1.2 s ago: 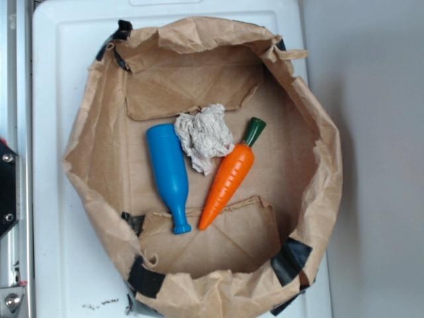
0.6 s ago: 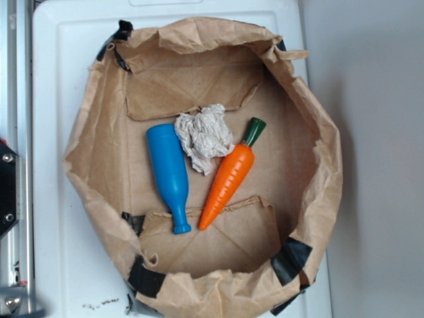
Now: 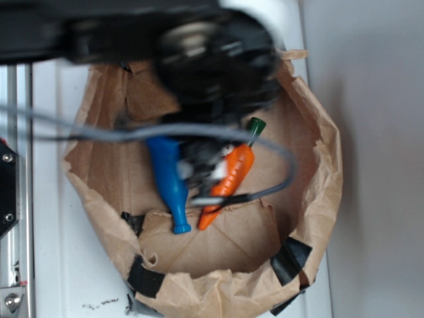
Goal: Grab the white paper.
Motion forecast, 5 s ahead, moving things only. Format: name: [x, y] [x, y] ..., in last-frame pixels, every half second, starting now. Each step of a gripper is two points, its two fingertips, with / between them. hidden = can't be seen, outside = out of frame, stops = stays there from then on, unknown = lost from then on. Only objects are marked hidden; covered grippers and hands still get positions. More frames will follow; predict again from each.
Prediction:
crumpled white paper: [205, 136] [205, 136] [205, 136] hidden hidden hidden [182, 156] stops
blue plastic bottle: [168, 172] [168, 172] [168, 172] [168, 172] [168, 172] [145, 165] [132, 160] stops
black robot gripper: [211, 83]/[204, 142] [238, 72]/[232, 129] [234, 87]/[225, 141] [214, 104]/[208, 157] [200, 109]/[196, 162] [156, 124]/[154, 184] [124, 133]/[124, 196] [142, 119]/[140, 182] [172, 106]/[169, 168] [185, 106]/[183, 166] [176, 109]/[174, 169]

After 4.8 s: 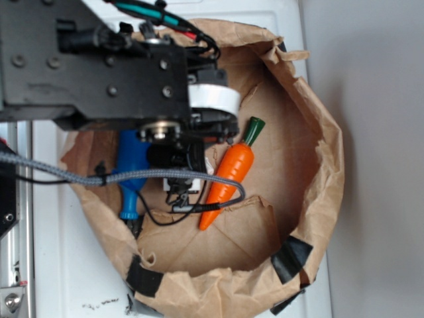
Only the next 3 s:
black robot gripper: [184, 106]/[182, 166] [151, 118]/[147, 179] [129, 129]/[123, 191] [141, 135]/[137, 195] [167, 133]/[164, 191] [187, 130]/[184, 184] [214, 128]/[207, 179]

